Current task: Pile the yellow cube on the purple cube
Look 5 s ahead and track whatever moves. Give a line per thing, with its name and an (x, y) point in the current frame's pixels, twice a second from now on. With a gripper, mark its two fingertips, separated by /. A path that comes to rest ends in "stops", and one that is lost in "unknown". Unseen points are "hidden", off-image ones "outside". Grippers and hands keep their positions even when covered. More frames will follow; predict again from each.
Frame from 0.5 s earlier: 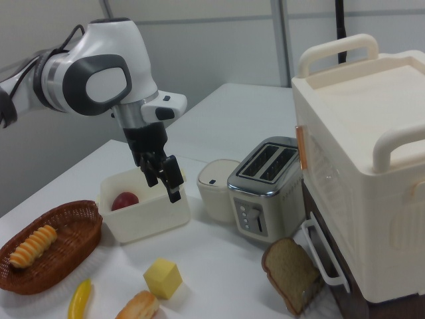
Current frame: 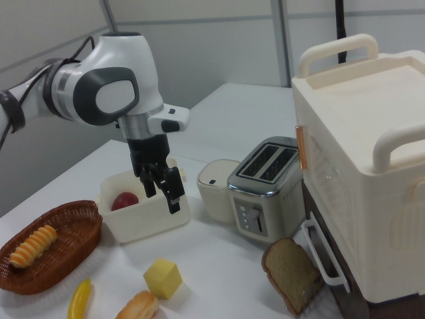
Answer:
yellow cube: (163, 278) (163, 278) (163, 278) (162, 278) (160, 278) (160, 278) (194, 296) (226, 314) hidden hidden hidden
gripper: (175, 211)/(153, 197) (179, 224)/(157, 209) (188, 258)/(165, 243) (169, 261)/(146, 249) (176, 274)/(153, 264) (171, 280)/(151, 272) (192, 271)/(176, 264) outside/(223, 312) outside outside outside

